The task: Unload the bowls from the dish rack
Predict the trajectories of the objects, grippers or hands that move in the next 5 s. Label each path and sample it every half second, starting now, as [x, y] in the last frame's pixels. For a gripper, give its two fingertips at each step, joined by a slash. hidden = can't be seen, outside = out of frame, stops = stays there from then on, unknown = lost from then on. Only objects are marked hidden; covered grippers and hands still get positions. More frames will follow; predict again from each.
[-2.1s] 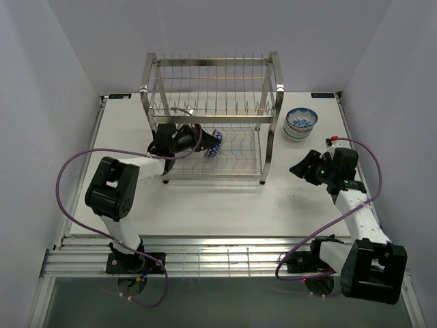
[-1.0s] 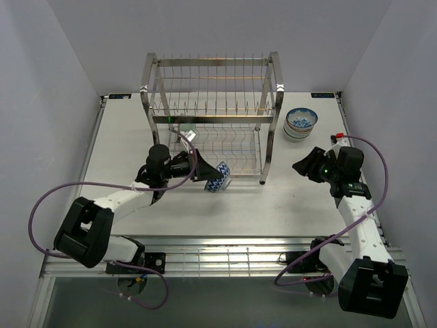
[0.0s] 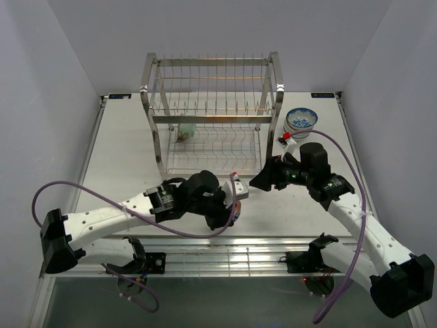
blue and orange patterned bowl: [227, 213] [230, 214] [231, 209] [234, 208] [244, 207] [282, 192] [297, 172] stops
robot's left gripper: [233, 223]/[234, 224] [240, 228]/[240, 230] [239, 229]/[240, 230] [242, 224]/[244, 230] [233, 212]/[239, 237] [217, 196]/[231, 217] [193, 177]/[212, 190] [189, 174]/[208, 186] [188, 174]/[207, 186] [185, 171]/[206, 178] [193, 148]/[213, 154]
robot's right gripper: [249, 182]/[259, 179] [240, 202]/[249, 196] [242, 211]/[250, 206] [244, 207]/[244, 206] [255, 206]/[255, 206] [296, 196]/[297, 196] [309, 180]/[310, 180] [307, 175]/[310, 176] [300, 168]/[314, 176] [303, 158]/[320, 168] [298, 164]/[313, 174]

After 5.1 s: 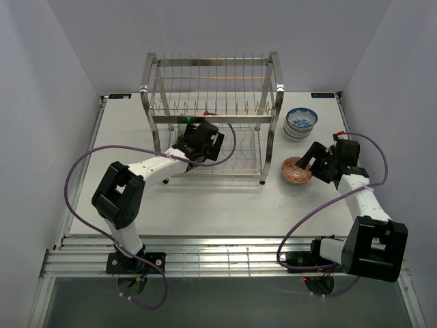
pale green bowl: [186, 128] [186, 128] hidden hidden hidden hidden hidden hidden [190, 141] stops
robot's left gripper: [190, 143]/[211, 150] [183, 129]/[203, 136] [179, 121]/[198, 127] [178, 121]/[198, 126] [178, 122]/[196, 126] [180, 124]/[195, 127] [181, 125]/[196, 127] [185, 126]/[200, 127] [195, 132]/[205, 133] [198, 134]/[205, 134] [201, 135]/[202, 135]

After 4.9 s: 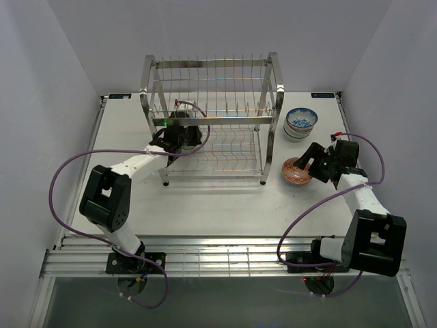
pale green bowl: [190, 139] [192, 143] [194, 145] [194, 146] [194, 146] [193, 152] [194, 159] [197, 165] [197, 168] [196, 169] [203, 167]
robot's left gripper: [200, 135]/[202, 135] [203, 141]/[204, 141] [203, 150]/[205, 150] [205, 148]/[207, 149] [205, 146]/[206, 146] [202, 152]/[203, 153] [202, 163]/[203, 164] [204, 172]/[206, 172] [207, 175]/[208, 176] [205, 180]/[206, 181] [205, 170]/[206, 171]
robot's right gripper: [295, 164]/[309, 172] [295, 163]/[309, 172] [295, 163]/[309, 171] [294, 165]/[309, 173] [294, 165]/[308, 173] [294, 165]/[308, 173] [294, 165]/[308, 174] [295, 162]/[308, 170] [296, 160]/[308, 167] [281, 166]/[293, 170] [277, 168]/[289, 172]

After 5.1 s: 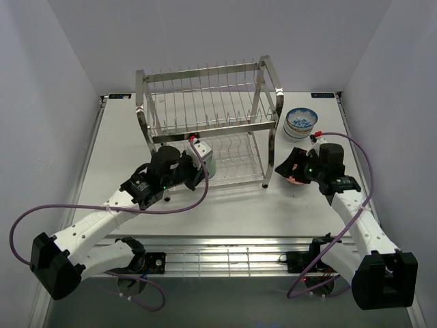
pale green bowl: [205, 167] [225, 189] [236, 196] [241, 198] [254, 192] [282, 181] [303, 172] [300, 165] [298, 169] stops
robot's left gripper: [208, 172]/[209, 173] [227, 196]/[228, 197] [244, 211]/[245, 213] [252, 212]/[253, 214] [244, 198]/[251, 219] [216, 184]/[230, 204] [204, 178]/[221, 196] stops
robot's right gripper: [276, 169]/[288, 172] [265, 176]/[277, 177] [251, 184]/[263, 184] [254, 201]/[257, 200] [263, 196]/[263, 196] [300, 183]/[301, 183] [316, 179]/[317, 179] [312, 170]/[313, 171] [310, 174]/[311, 175] [305, 168]/[313, 173] [307, 164]/[322, 173]

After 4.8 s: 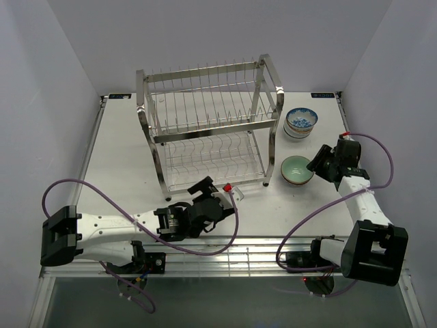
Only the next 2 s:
robot's left gripper: [206, 182]/[221, 200] [200, 166]/[220, 179] [169, 159]/[193, 162] [151, 164]/[175, 163] [159, 159]/[181, 164]
robot's right gripper: [308, 166]/[318, 172] [308, 153]/[327, 163] [287, 156]/[308, 159] [291, 164]/[312, 168] [291, 165]/[313, 169]

